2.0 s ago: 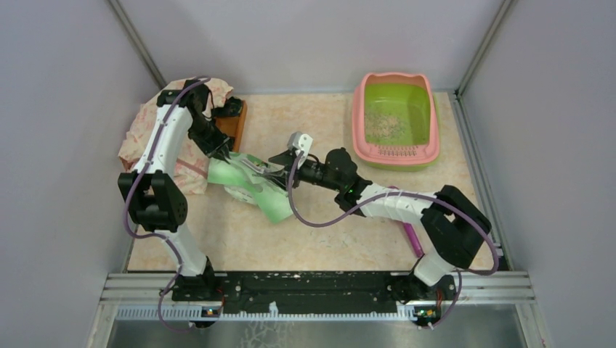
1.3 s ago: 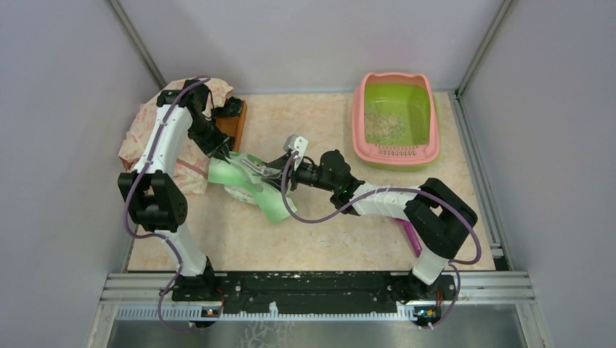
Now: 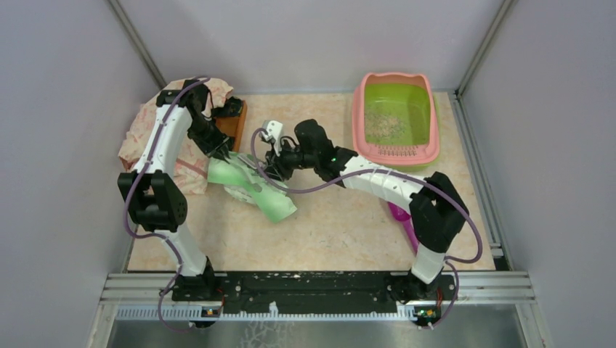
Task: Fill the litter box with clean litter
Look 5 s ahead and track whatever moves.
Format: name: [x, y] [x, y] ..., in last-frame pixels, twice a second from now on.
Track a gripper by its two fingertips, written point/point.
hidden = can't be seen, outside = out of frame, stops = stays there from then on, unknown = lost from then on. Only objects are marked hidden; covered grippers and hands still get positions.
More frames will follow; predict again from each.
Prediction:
green cat litter bag: [251, 185] [251, 185] [251, 183] [256, 174] [263, 167] [263, 166] [259, 169] [259, 169] [278, 180] [286, 184] [294, 188]
robot's left gripper: [230, 161]/[230, 161] [230, 160]/[230, 160] [229, 159]/[229, 159] [226, 155]/[237, 145] [221, 162]/[231, 152] [225, 169]/[234, 160] [228, 181]/[237, 172] [229, 181]/[237, 172] [232, 181]/[239, 172] [244, 186]/[252, 178] [236, 184]/[246, 176]
robot's right gripper: [261, 173]/[263, 167] [265, 175]/[267, 170] [266, 179]/[269, 170] [268, 161]/[273, 149] [255, 122]/[262, 113] [262, 128]/[268, 122] [246, 144]/[252, 138] [250, 149]/[250, 149] [293, 164]/[293, 164] [311, 194]/[321, 191] [324, 191]/[333, 180]

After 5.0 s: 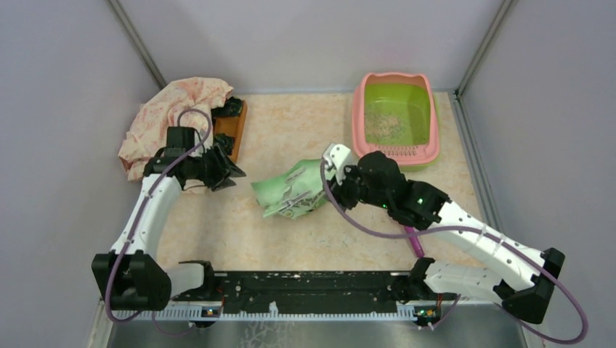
robot's left gripper: [236, 183]/[245, 175] [233, 197]/[241, 187] [232, 233]/[246, 208] [258, 237]/[277, 213] [258, 230]/[273, 203] [264, 232]/[276, 208] [272, 217]/[273, 214] [255, 180]/[255, 180] [255, 184]/[255, 184] [246, 186]/[251, 181] [236, 187]/[250, 168]
robot's right gripper: [324, 194]/[332, 182] [319, 213]/[320, 195] [310, 198]/[310, 187] [309, 198]/[310, 184] [310, 196]/[311, 182] [310, 196]/[311, 182] [310, 196]/[311, 182] [316, 187]/[318, 172] [325, 160]/[336, 140] [333, 158]/[348, 150] [340, 161]/[355, 153]

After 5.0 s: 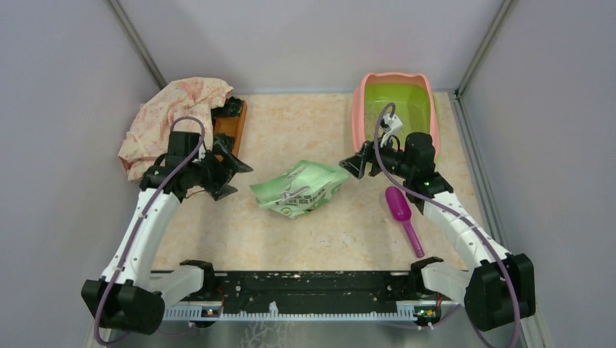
green cat litter bag: [299, 187] [299, 187] [299, 187] [300, 185] [301, 185] [303, 185] [300, 176] [296, 165] [292, 159] stops
robot's left gripper: [237, 188]/[251, 169] [239, 194]/[252, 175] [240, 194]/[253, 175] [255, 219]/[268, 198] [261, 219]/[272, 199] [266, 209]/[272, 198] [257, 177]/[257, 177] [254, 159]/[254, 159] [253, 150]/[253, 150] stops
robot's right gripper: [341, 161]/[355, 153] [344, 164]/[358, 155] [338, 169]/[349, 161] [319, 172]/[328, 162] [325, 173]/[325, 173] [324, 174]/[325, 174] [320, 166]/[320, 166] [327, 151]/[327, 155] [315, 144]/[325, 129] [305, 157]/[310, 137] [282, 160]/[283, 138]

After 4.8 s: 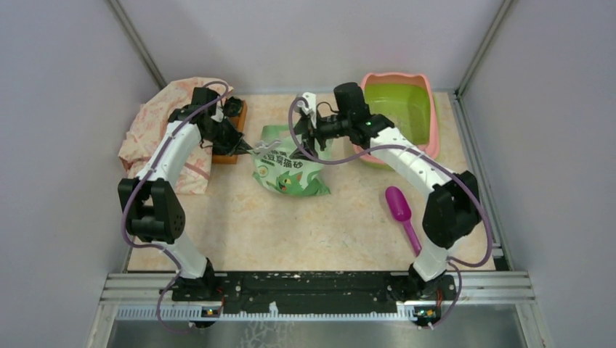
robot's left gripper: [253, 151]/[253, 151] [253, 151]/[253, 151] [253, 149]/[253, 149] [233, 144]/[245, 132] [247, 132]/[263, 122] [244, 112]/[264, 127] [245, 108]/[254, 124] [270, 122]/[271, 138] [274, 130]/[275, 144] stops
robot's right gripper: [289, 157]/[290, 135] [288, 164]/[289, 144] [293, 154]/[294, 153] [296, 152]/[296, 152] [298, 153]/[298, 153] [305, 149]/[305, 148] [304, 152]/[304, 152] stops

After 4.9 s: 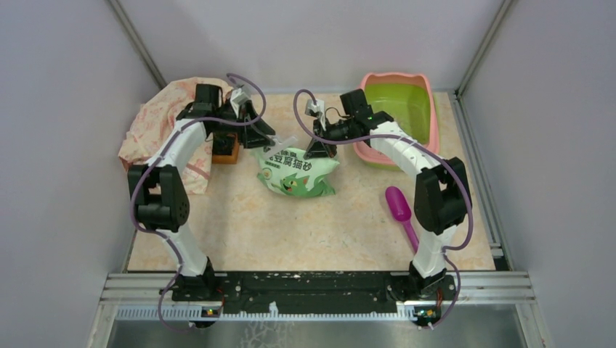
robot's left gripper: [276, 133]/[275, 143] [278, 138]/[278, 143] [278, 139]/[278, 140] [282, 142]/[281, 144] [280, 144]/[280, 146] [279, 145]/[279, 147] [276, 144]/[276, 146] [274, 145]/[275, 148] [276, 153]/[277, 155] stops
robot's right gripper: [305, 156]/[305, 156] [305, 156]/[305, 156] [305, 156]/[305, 156] [305, 159]/[305, 159] [305, 160]/[306, 160] [307, 157]/[307, 157] [307, 151]/[307, 151] [307, 151]/[307, 151] [304, 148]/[305, 144] [300, 154]/[301, 149] [299, 168]/[301, 158]

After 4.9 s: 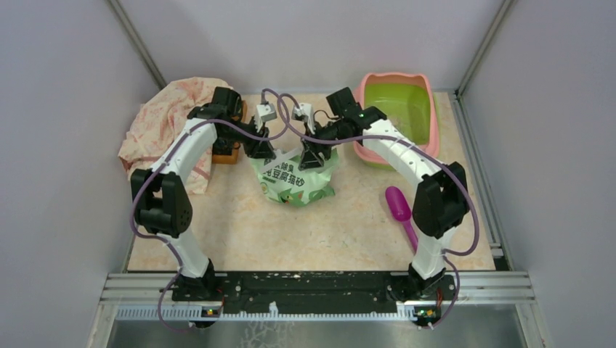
green cat litter bag: [295, 177] [295, 177] [295, 174] [295, 167] [296, 168] [296, 168] [294, 164] [293, 159] [293, 155] stops
robot's left gripper: [274, 151]/[275, 156] [274, 151]/[275, 156] [274, 150]/[275, 154] [271, 140]/[272, 144] [275, 137]/[276, 140] [278, 143]/[278, 146] [276, 140]/[278, 142] [273, 137]/[275, 139] [272, 135]/[274, 138] stops
robot's right gripper: [299, 168]/[301, 159] [303, 172]/[304, 168] [304, 169]/[305, 168] [305, 149]/[306, 149] [313, 130]/[313, 130] [325, 157]/[335, 144] [314, 212]/[331, 194] [297, 190]/[322, 179] [306, 183]/[330, 174] [310, 179]/[333, 170] [307, 176]/[330, 167]

